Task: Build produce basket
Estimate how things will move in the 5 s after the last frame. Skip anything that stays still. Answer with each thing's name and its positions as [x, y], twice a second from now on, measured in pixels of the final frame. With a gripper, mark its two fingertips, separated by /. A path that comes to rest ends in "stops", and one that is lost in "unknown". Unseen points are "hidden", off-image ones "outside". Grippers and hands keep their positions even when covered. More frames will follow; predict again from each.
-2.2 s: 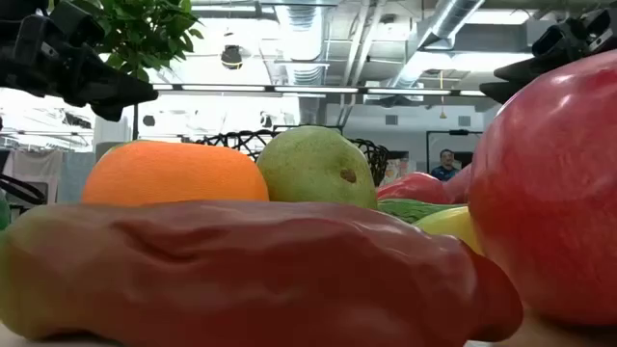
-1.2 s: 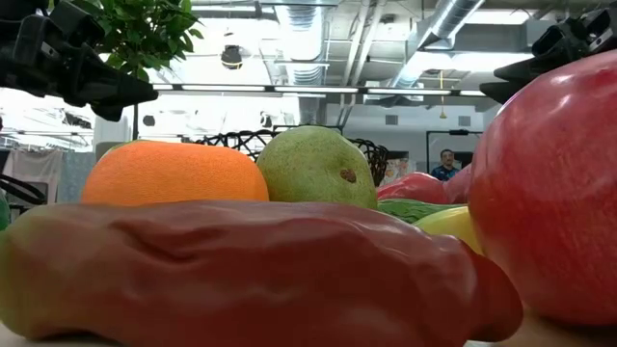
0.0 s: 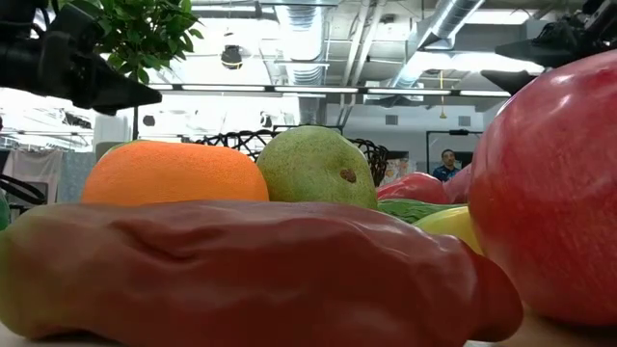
red-orange apple: hidden hidden hidden hidden hidden hidden [453, 192] [413, 163] [347, 115] hidden hidden
robot's left gripper: [160, 98]/[158, 95] [163, 90]/[163, 83] [165, 84]/[162, 54] [166, 62]/[160, 17] [177, 75]/[177, 35] [178, 79]/[179, 41] [178, 80]/[180, 41] [176, 83]/[182, 46] [174, 85]/[183, 49] [174, 86]/[183, 51] [172, 92]/[182, 57]
robot's right gripper: [492, 47]/[478, 71] [477, 53]/[470, 76] [475, 54]/[469, 82] [454, 60]/[460, 85] [461, 170]/[481, 173] [457, 201]/[477, 201] [462, 207]/[476, 205] [406, 120]/[421, 127] [335, 114]/[350, 121] [315, 169]/[332, 170] [314, 176]/[336, 175]

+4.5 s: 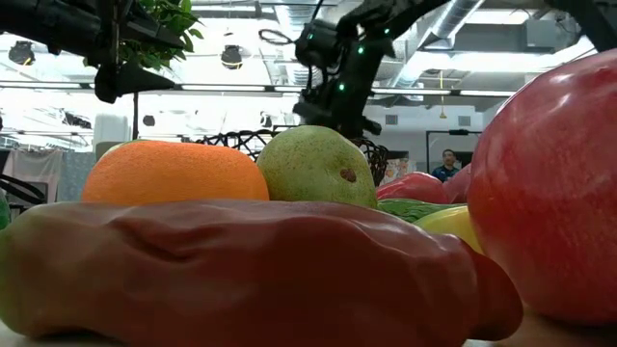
pink dragon fruit: [477, 195] [477, 195] [477, 195] [477, 193] [477, 191] [478, 192] [479, 192] [465, 145] [433, 87] [348, 74] [290, 111]
robot's left gripper: [174, 86]/[183, 51] [172, 92]/[182, 57] [171, 92]/[182, 57] [170, 94]/[181, 60] [169, 96]/[181, 63] [168, 99]/[181, 65] [168, 99]/[181, 65] [168, 99]/[180, 66] stops
robot's right gripper: [315, 169]/[332, 170] [314, 176]/[336, 175] [358, 127]/[376, 129] [454, 134]/[478, 141] [459, 183]/[495, 185] [459, 188]/[491, 192] [469, 189]/[484, 191] [467, 140]/[476, 141] [421, 65]/[429, 68] [333, 51]/[339, 56] [285, 112]/[291, 115]

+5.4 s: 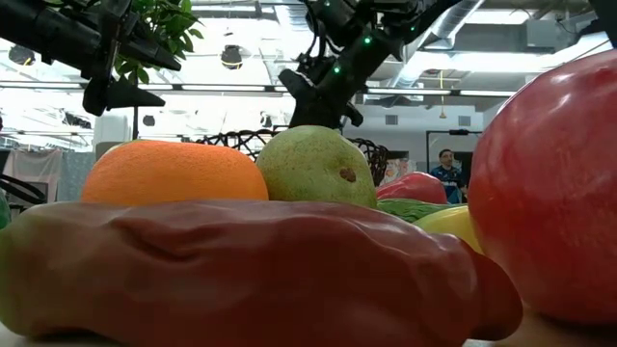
robot's right gripper: [287, 137]/[300, 141] [304, 110]/[325, 120] [449, 115]/[475, 110] [520, 175]/[563, 167] [556, 208]/[600, 188] [568, 222]/[601, 203] [533, 211]/[560, 202] [461, 168]/[485, 172] [388, 69]/[402, 90] [332, 105]/[347, 121] [295, 147]/[319, 157]

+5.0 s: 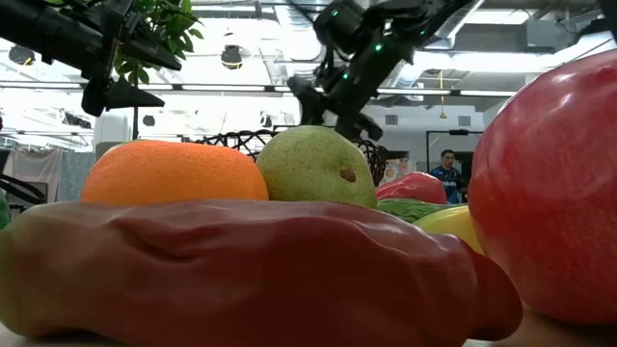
red bell pepper: [412, 197] [412, 197] [412, 197] [412, 197] [412, 197] [412, 197] [413, 196] [418, 195] [423, 193] [430, 187] [391, 56]
robot's right gripper: [295, 147]/[319, 157] [282, 124]/[309, 135] [323, 128]/[346, 133] [424, 60]/[437, 82] [394, 124]/[390, 141] [383, 142]/[375, 156] [374, 167]/[365, 176] [393, 199]/[381, 202] [410, 218]/[401, 215] [409, 187]/[403, 190] [368, 33]/[369, 57]

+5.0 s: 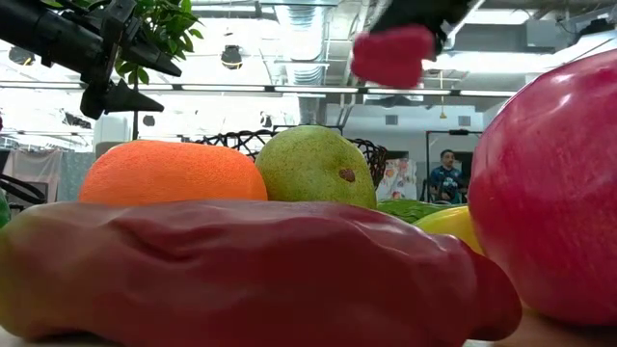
red bell pepper: [391, 56] [333, 108] [337, 153] hidden hidden hidden hidden hidden hidden hidden hidden
green cucumber: [445, 219] [445, 219] [445, 219] [445, 219] [445, 219] [451, 216] [453, 211] [429, 103] [329, 54] hidden hidden
robot's right gripper: [368, 33]/[369, 57] [313, 95]/[324, 103] [315, 143]/[329, 146] [327, 103]/[343, 113] [433, 90]/[429, 122] [467, 258]/[447, 238] [466, 230]/[459, 225] [404, 108]/[405, 115] [304, 47]/[313, 54] [246, 73]/[257, 82] [226, 113]/[242, 119]

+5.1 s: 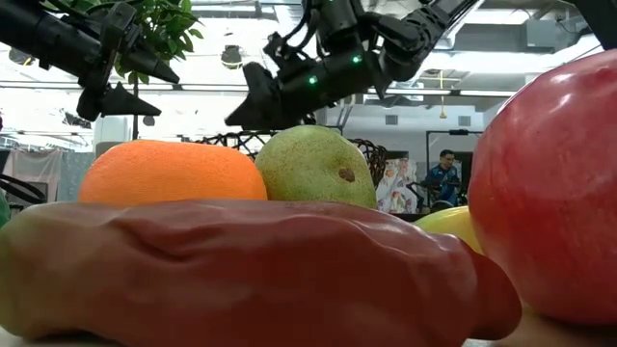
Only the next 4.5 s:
robot's right gripper: [229, 125]/[246, 130] [250, 82]/[267, 91] [350, 36]/[357, 60] [482, 85]/[490, 109] [560, 106]/[572, 120] outside outside [563, 42]/[562, 91] outside/[593, 174] outside/[612, 271]

